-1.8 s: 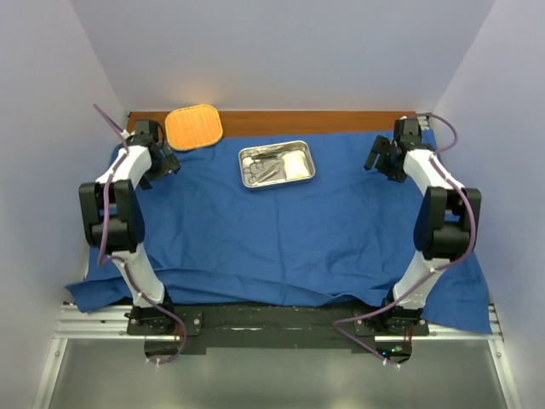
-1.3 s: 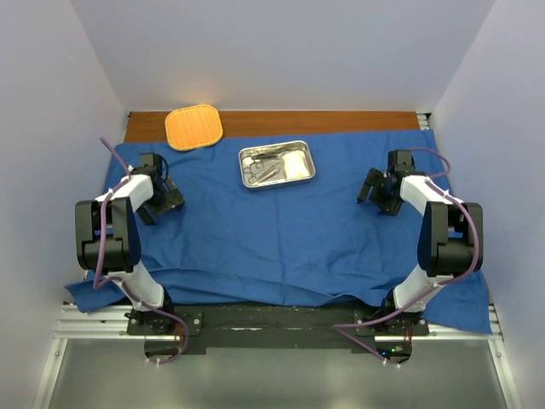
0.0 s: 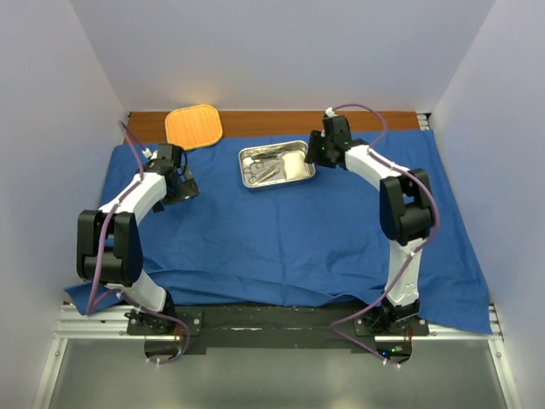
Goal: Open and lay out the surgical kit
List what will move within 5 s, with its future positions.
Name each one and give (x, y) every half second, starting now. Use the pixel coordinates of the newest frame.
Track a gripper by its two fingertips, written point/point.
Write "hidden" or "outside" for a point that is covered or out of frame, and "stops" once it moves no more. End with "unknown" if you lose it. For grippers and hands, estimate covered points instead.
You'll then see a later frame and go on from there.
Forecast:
steel instrument tray: (277, 164) (275, 164) (275, 163) (294, 166) (342, 180) (380, 195) (395, 204) stops
white gauze packet: (295, 165) (294, 165) (294, 165) (313, 169) (360, 188) (390, 211) (396, 220) stops
robot's left gripper: (164, 208)/(191, 197) (169, 216)/(196, 207) (169, 220)/(196, 211) (169, 219)/(196, 210) (169, 215)/(196, 207) (170, 216)/(197, 208) (170, 217)/(197, 209) (169, 205)/(196, 197) (161, 142)/(184, 129) (217, 129)/(239, 120) (228, 147)/(245, 133)
robot's right gripper: (307, 160)/(319, 163) (308, 159)/(314, 159) (308, 162)/(311, 162) (321, 169)/(321, 169) (384, 196)/(385, 196) (406, 225)/(407, 225) (401, 237)/(401, 239) (398, 210)/(406, 238) (368, 181)/(391, 198) (342, 190)/(366, 199) (342, 192)/(366, 201)

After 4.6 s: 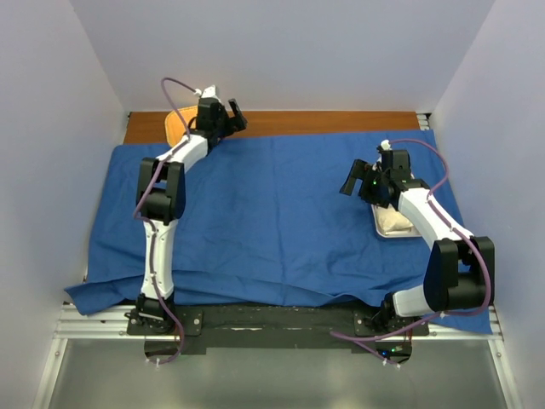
robot's left gripper: (225, 129)/(246, 122) (217, 152)/(232, 136) (183, 158)/(192, 137) (184, 148)/(191, 127) (182, 147)/(192, 128) (182, 135)/(193, 117) (214, 172)/(229, 157) (202, 115)/(229, 112) (205, 135)/(228, 142) (193, 136)/(211, 141) (134, 160)/(158, 156)

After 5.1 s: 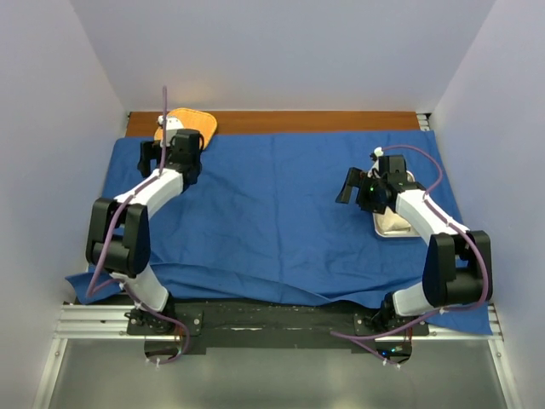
orange woven mat: (186, 130) (185, 130) (184, 131) (178, 133) (175, 134) (172, 134) (169, 134) (159, 140) (155, 142) stops
robot's left gripper: (139, 166)/(164, 162) (180, 140)/(204, 141) (188, 134)/(211, 138) (162, 153)/(182, 154) (129, 169)/(155, 163) (176, 137)/(199, 143) (179, 131)/(198, 140) (136, 149)/(154, 152) (119, 166)/(143, 160) (163, 137)/(186, 134) (165, 143)/(186, 142)

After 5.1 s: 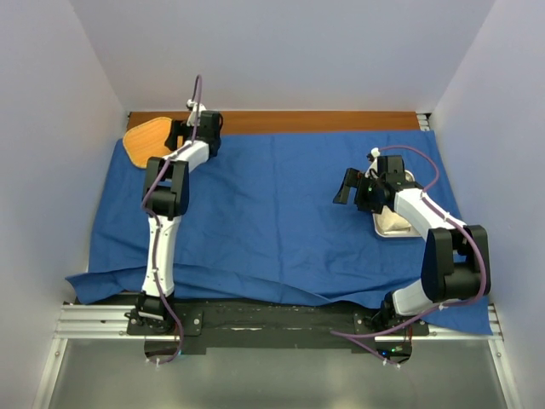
steel instrument tray: (395, 204) (395, 204) (395, 204) (395, 202) (394, 200) (393, 198) (391, 184) (390, 174) stops
orange woven mat: (152, 142) (139, 150) (135, 154) (137, 154) (137, 151) (138, 149) (143, 136) stops
blue surgical drape: (280, 217) (280, 217) (280, 217) (280, 216) (281, 214) (281, 212) (283, 200) (284, 193) (284, 193) (283, 194) (278, 204)
white gauze packet: (396, 220) (396, 220) (396, 220) hidden hidden hidden hidden hidden (388, 188) stops
robot's left gripper: (165, 143)/(184, 143) (129, 165)/(146, 162) (142, 182)/(163, 176) (174, 173)/(200, 166) (177, 191)/(202, 185) (180, 175)/(203, 167) (185, 153)/(206, 145) (182, 158)/(205, 150) (154, 198)/(178, 186) (139, 239)/(159, 223) (121, 262)/(139, 242)
robot's right gripper: (335, 201)/(358, 208) (334, 199)/(358, 206) (333, 199)/(356, 206) (325, 181)/(349, 184) (320, 201)/(345, 198) (317, 191)/(342, 188) (318, 166)/(342, 165) (319, 165)/(343, 165) (308, 204)/(334, 200) (324, 251)/(351, 249) (329, 262)/(357, 260)

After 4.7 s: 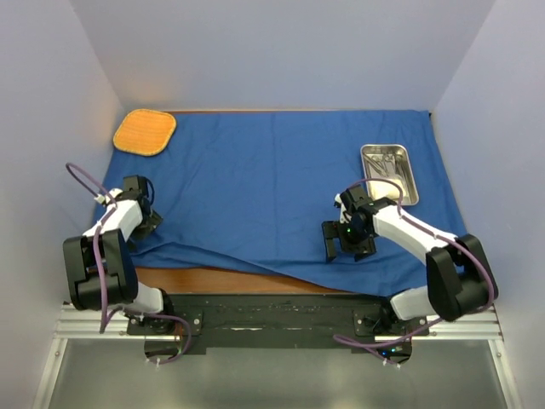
blue surgical drape: (281, 197) (276, 210) stops
robot's left gripper: (131, 249)/(149, 231) (119, 266)/(136, 245) (127, 253)/(146, 232) (126, 262)/(143, 239) (123, 245)/(141, 223) (120, 255)/(131, 231) (126, 207)/(140, 183) (130, 197)/(143, 177) (124, 202)/(138, 182) (123, 235)/(139, 213) (125, 252)/(140, 229)
robot's right gripper: (327, 261)/(354, 259) (326, 255)/(352, 254) (322, 248)/(348, 248) (349, 250)/(375, 264) (378, 230)/(401, 249) (402, 247)/(417, 273) (401, 210)/(416, 234) (392, 203)/(410, 225) (384, 185)/(407, 203) (364, 178)/(389, 190) (379, 177)/(402, 193)

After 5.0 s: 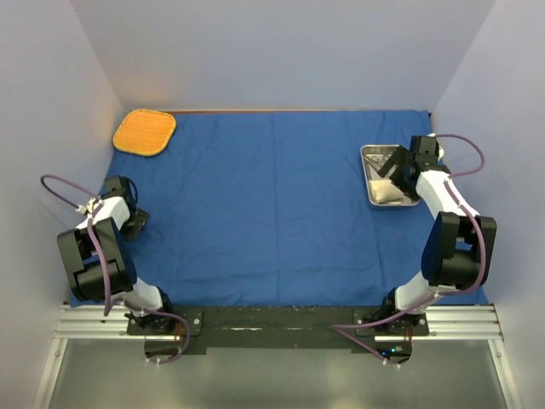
white gauze packet: (387, 190) (387, 191) (385, 189) (330, 182) (274, 175) (271, 167) (230, 153) (219, 151) (200, 152) (194, 154) (193, 155)
robot's left gripper: (124, 253)/(139, 230) (130, 215)/(153, 196) (157, 186)/(185, 174) (218, 161)/(243, 155) (253, 169)/(272, 164) (263, 169)/(265, 169) (224, 157)/(225, 157) (212, 153)/(212, 152) (193, 154)/(194, 154) (175, 167)/(188, 160) (179, 146)/(193, 139)
robot's right gripper: (383, 176)/(405, 193) (389, 186)/(400, 197) (394, 186)/(395, 187) (326, 160)/(328, 161) (278, 171)/(279, 171) (274, 163)/(276, 164) (287, 168)/(304, 172) (302, 171)/(323, 174) (310, 176)/(332, 178) (313, 178)/(336, 180) (318, 179)/(341, 181)

